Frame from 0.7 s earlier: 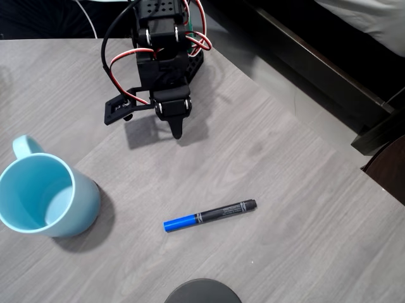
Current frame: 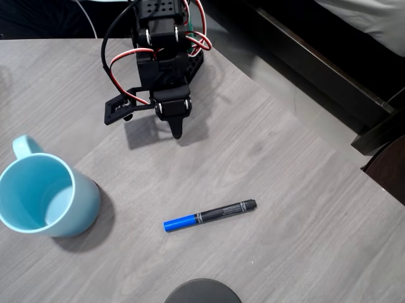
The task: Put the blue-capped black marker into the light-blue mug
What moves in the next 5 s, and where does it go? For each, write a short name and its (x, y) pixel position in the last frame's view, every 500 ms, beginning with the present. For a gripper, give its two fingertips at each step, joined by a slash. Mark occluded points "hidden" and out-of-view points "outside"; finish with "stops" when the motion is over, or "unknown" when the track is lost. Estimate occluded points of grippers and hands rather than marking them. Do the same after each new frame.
blue-capped black marker: (210, 215) (210, 215) (210, 215) (210, 215) (210, 215) (210, 215) (210, 215) (210, 216) (211, 218) (205, 220) (161, 211)
gripper: (177, 137)/(177, 137) (178, 137)/(178, 137) (178, 137)/(178, 137) (180, 137)/(180, 137) (169, 146)/(174, 149) (202, 175)/(210, 186) (215, 197)/(222, 210) (210, 208)/(218, 224) (212, 214)/(214, 220) (212, 216)/(215, 222) (171, 210)/(171, 217)

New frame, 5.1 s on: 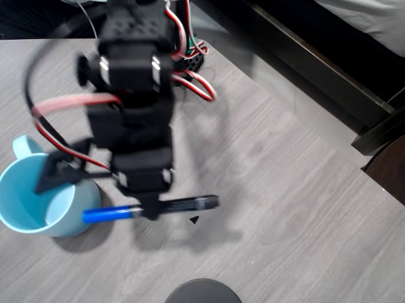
blue-capped black marker: (151, 209) (95, 204) (52, 207) (61, 231) (64, 220) (42, 207) (56, 194) stops
gripper: (159, 208)/(159, 215) (114, 189)/(109, 196) (53, 206)/(42, 209) (70, 236)/(59, 237) (73, 216)/(60, 216) (68, 209)/(29, 209) (162, 188)/(162, 189) (163, 163)/(163, 163) (165, 155)/(165, 155) (175, 150)/(175, 150) (177, 138)/(177, 138)

